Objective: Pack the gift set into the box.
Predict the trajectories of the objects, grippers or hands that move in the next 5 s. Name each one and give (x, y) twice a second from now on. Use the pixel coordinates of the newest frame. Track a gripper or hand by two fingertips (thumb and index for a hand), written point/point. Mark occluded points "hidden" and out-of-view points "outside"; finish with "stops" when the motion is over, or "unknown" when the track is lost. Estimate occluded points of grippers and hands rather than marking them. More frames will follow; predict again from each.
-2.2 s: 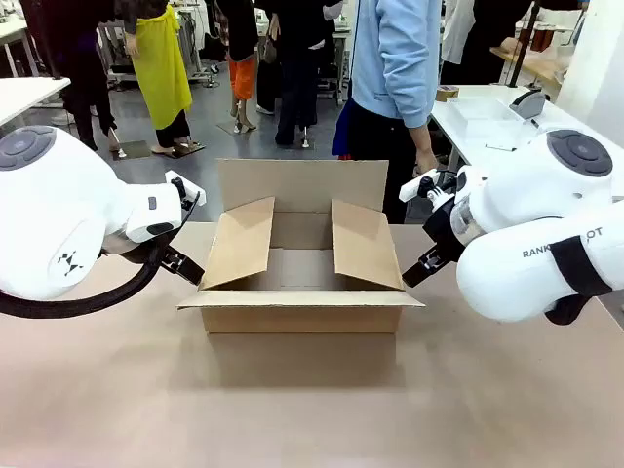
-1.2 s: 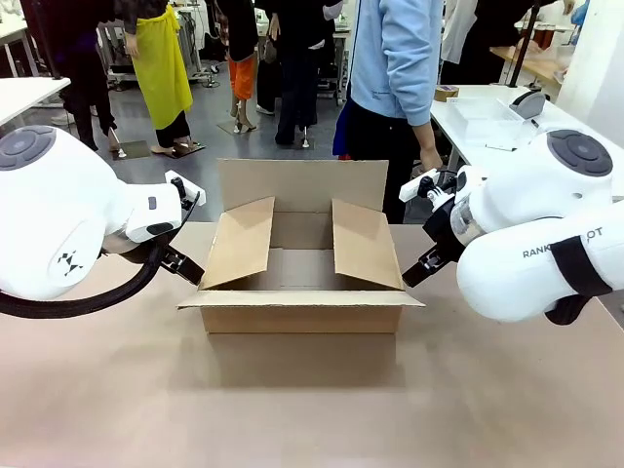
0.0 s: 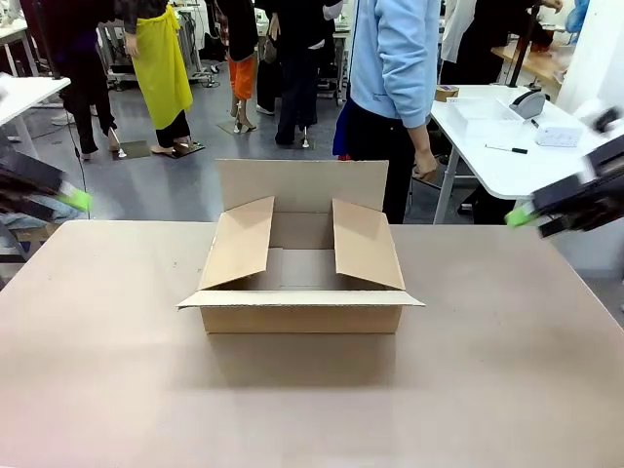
grey CAMPUS pencil case: (527, 104) (527, 104) (527, 104) (530, 98) (530, 87) (506, 97) (482, 107) (470, 113) stops
hand on the left: (435, 175)/(427, 180) (435, 176)/(427, 181) (432, 178)/(424, 183) (427, 180)/(418, 185) (426, 181)/(417, 186) (427, 180)/(419, 186) (429, 180)/(421, 185) (428, 179)/(419, 185) (416, 183)/(407, 188) (422, 180)/(412, 185) (428, 177)/(419, 183)
hand on the right: outside outside (509, 77)/(523, 73) (522, 91)/(539, 84) (527, 79)/(540, 69) (508, 87)/(519, 83) (488, 96)/(499, 97) (520, 107)/(531, 107) (534, 115)/(549, 110) (505, 112)/(518, 111) (486, 107)/(497, 111)
robot's left gripper: (95, 213)/(60, 220) outside outside outside (99, 134)/(88, 166) (152, 150)/(134, 173) (252, 185)/(208, 202) (266, 185)/(220, 201) (283, 209)/(234, 215) (285, 224)/(237, 223) (281, 242)/(234, 237)
robot's right gripper: (533, 240)/(502, 230) outside outside outside (494, 141)/(469, 131) (449, 154)/(425, 155) (372, 180)/(367, 203) (391, 226)/(385, 243) (386, 211)/(386, 230) stops

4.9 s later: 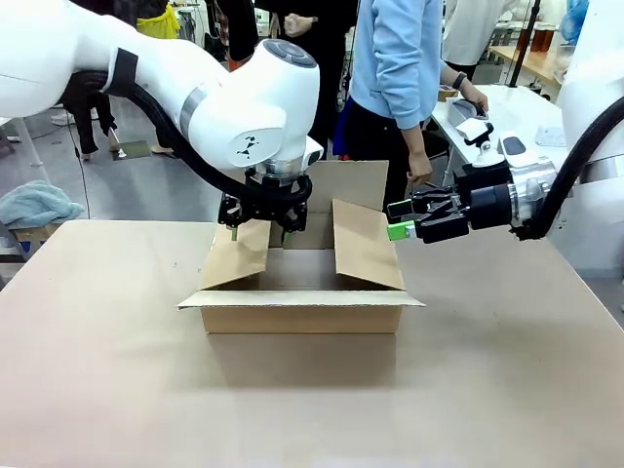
small white box: (558, 135) (558, 135) (558, 135) (543, 96) (495, 107) (489, 118) hidden (489, 121) (489, 121) hidden hidden
hand on the left: (430, 176)/(421, 182) (420, 181)/(410, 186) (406, 185)/(396, 190) (422, 182)/(412, 187) (429, 180)/(419, 185) (426, 179)/(416, 184) (413, 179)/(403, 185) (413, 183)/(402, 189) (427, 180)/(417, 186) (429, 179)/(419, 186) outside
hand on the right: (476, 107)/(486, 112) (526, 105)/(541, 105) (548, 135)/(564, 127) (527, 95)/(557, 85) (482, 104)/(499, 100) (480, 106)/(498, 104) (514, 122)/(524, 117) (509, 148)/(525, 150) outside outside outside
robot's left gripper: (285, 242)/(239, 237) (268, 228)/(221, 222) (233, 197)/(184, 195) (199, 195)/(152, 204) (182, 212)/(140, 230) (184, 209)/(141, 225) stops
robot's right gripper: (388, 213)/(387, 232) (388, 213)/(388, 231) (388, 213)/(388, 232) (388, 214)/(388, 232) (388, 214)/(388, 232) (373, 219)/(369, 233) (332, 225)/(308, 239) (374, 206)/(334, 229) (357, 208)/(310, 221) (374, 231)/(328, 238) (380, 241)/(336, 250)

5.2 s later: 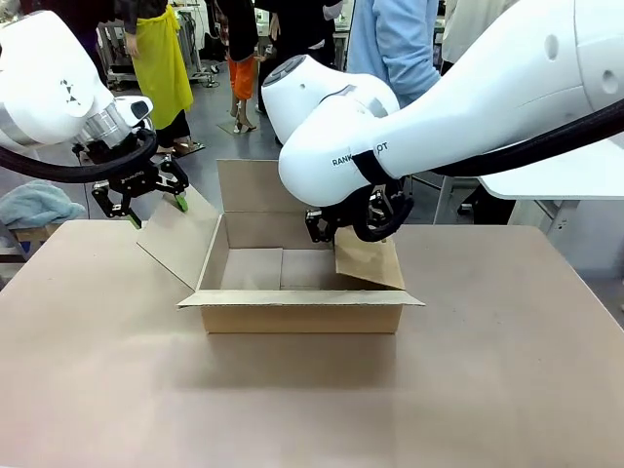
white plastic basket: hidden hidden hidden (454, 129) (431, 143) (423, 145) (406, 128) (328, 93) (316, 158) (307, 217) (305, 248)
grey CAMPUS pencil case: hidden hidden hidden (442, 118) (421, 133) (416, 135) (401, 117) (331, 77) (319, 141) (309, 201) (307, 238)
small white box: hidden hidden hidden (471, 126) (446, 143) (442, 146) (423, 134) (352, 93) (342, 167) (333, 235) (329, 271)
hand on the left: outside outside outside (424, 127)/(413, 142) (385, 128)/(383, 149) (376, 129)/(373, 150) (351, 106)/(342, 128) (266, 60)/(245, 66) (248, 132)/(229, 143) (234, 196)/(218, 211) (240, 222)/(223, 241)
hand on the right: outside outside outside (459, 101)/(476, 106) (455, 113)/(467, 115) (457, 113)/(469, 116) (453, 97)/(460, 112) (408, 72)/(417, 91) (393, 132)/(404, 146) (381, 189)/(392, 200) (374, 225)/(385, 240)
robot's right gripper: (382, 240)/(338, 249) (404, 221)/(359, 230) (455, 205)/(404, 210) (481, 236)/(433, 225) (476, 231)/(427, 223) stops

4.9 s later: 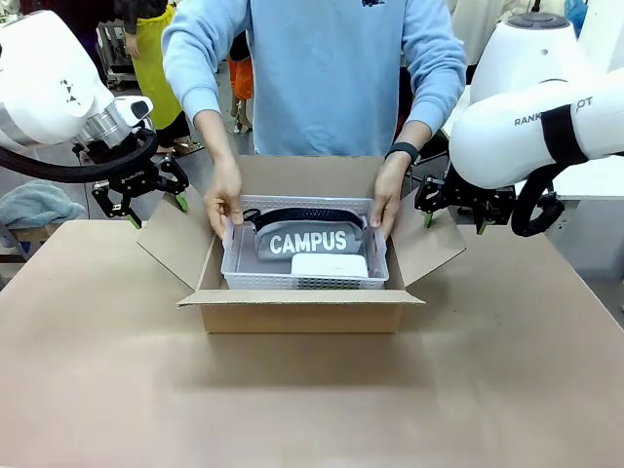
white plastic basket: (305, 246) (304, 257) stops
grey CAMPUS pencil case: (307, 234) (306, 253) stops
hand on the left: (239, 221)/(223, 238) (245, 224)/(222, 253) (250, 210)/(234, 233) (255, 193)/(248, 205) outside (251, 193)/(243, 205) (261, 190)/(253, 203) (227, 191)/(226, 203) (193, 192)/(199, 204) (211, 199)/(248, 237) (164, 220)/(212, 244)
hand on the right: (374, 224)/(385, 237) (370, 228)/(383, 255) (375, 211)/(385, 232) (382, 189)/(389, 199) (380, 185)/(386, 197) (380, 186)/(387, 197) (368, 175)/(376, 189) (363, 169)/(382, 190) (359, 163)/(387, 190) (393, 161)/(366, 228) (361, 219)/(402, 244)
robot's left gripper: (184, 209)/(141, 225) (184, 209)/(141, 225) (184, 209)/(141, 225) (184, 209)/(141, 225) (157, 111)/(119, 139) (15, 102)/(35, 160) (13, 131)/(38, 186) (8, 122)/(33, 179) stops
robot's right gripper: (478, 232)/(429, 223) (478, 232)/(429, 223) (478, 232)/(429, 223) (478, 232)/(429, 223) (485, 160)/(440, 139) (566, 185)/(568, 129) (567, 209)/(573, 153) (573, 203)/(579, 146) stops

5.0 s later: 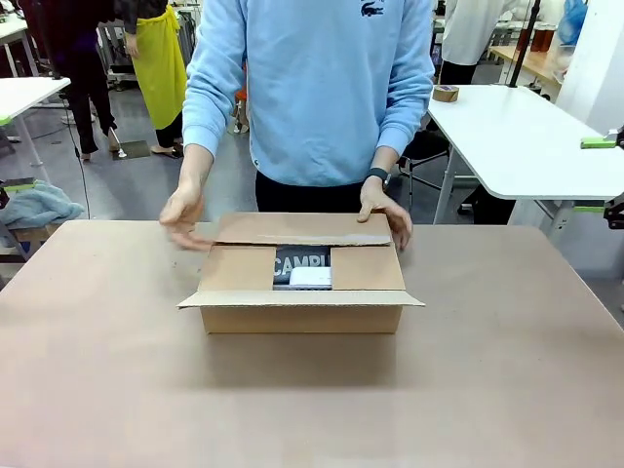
brown cardboard box: (302, 273) (302, 273) (302, 273) (308, 283) (314, 293) stops
hand on the left: (164, 220)/(212, 244) (252, 256)/(241, 310) (275, 261)/(277, 314) (278, 248)/(263, 288) (280, 236)/(249, 263) (282, 233)/(246, 257) stops
hand on the right: (361, 219)/(402, 244) (356, 222)/(343, 214) (325, 221)/(341, 219) (342, 243)/(364, 255) (360, 266)/(387, 290) (359, 243)/(383, 264) (358, 232)/(381, 252) stops
robot's left gripper: (9, 124)/(34, 181) (9, 124)/(34, 181) (9, 124)/(34, 181) (9, 124)/(34, 181) (9, 124)/(34, 181) (29, 126)/(52, 182) (222, 194)/(218, 213) (243, 191)/(239, 195) (292, 231)/(289, 200) (290, 242)/(287, 212) (281, 267)/(283, 235)
robot's right gripper: (572, 204)/(579, 147) (572, 204)/(579, 147) (572, 204)/(579, 147) (573, 204)/(579, 147) (573, 204)/(579, 147) (530, 206)/(528, 153) (388, 215)/(377, 194) (374, 210)/(364, 206) (336, 208)/(330, 227) (326, 202)/(328, 233) (331, 238)/(339, 272)

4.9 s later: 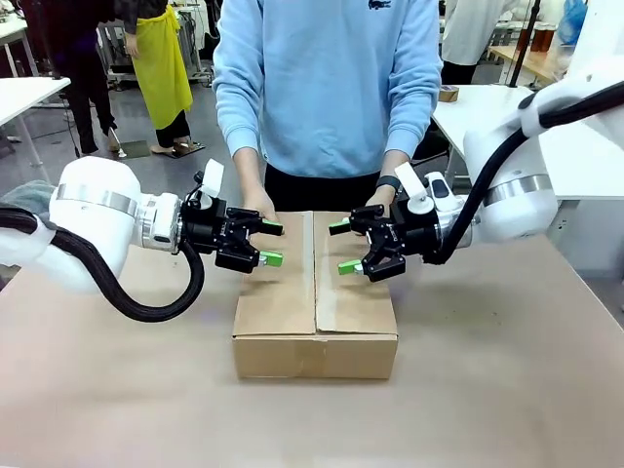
roll of brown tape: (446, 94) (446, 94) (446, 94) (446, 94) (446, 94) (447, 93) (457, 92) (422, 105) (343, 125) (329, 141) (328, 164)
hand on the left: (282, 233)/(246, 257) (282, 232)/(246, 256) (280, 223)/(248, 244) (285, 209)/(266, 223) (336, 224)/(327, 237) (386, 200)/(376, 210) (424, 141)/(417, 151) (397, 111)/(392, 122) (312, 108)/(305, 116) (304, 156)/(297, 167) (318, 278)/(312, 295)
hand on the right: (358, 232)/(381, 252) (358, 231)/(381, 250) (359, 223)/(379, 240) (368, 199)/(382, 212) (403, 164)/(417, 170) (426, 99)/(436, 92) (442, 96)/(454, 89) (418, 107)/(422, 110) (350, 110)/(349, 137) (327, 113)/(327, 138) (326, 141)/(312, 150)
robot's left gripper: (283, 262)/(283, 231) (277, 284)/(281, 252) stops
robot's right gripper: (329, 233)/(337, 268) (337, 251)/(344, 281) stops

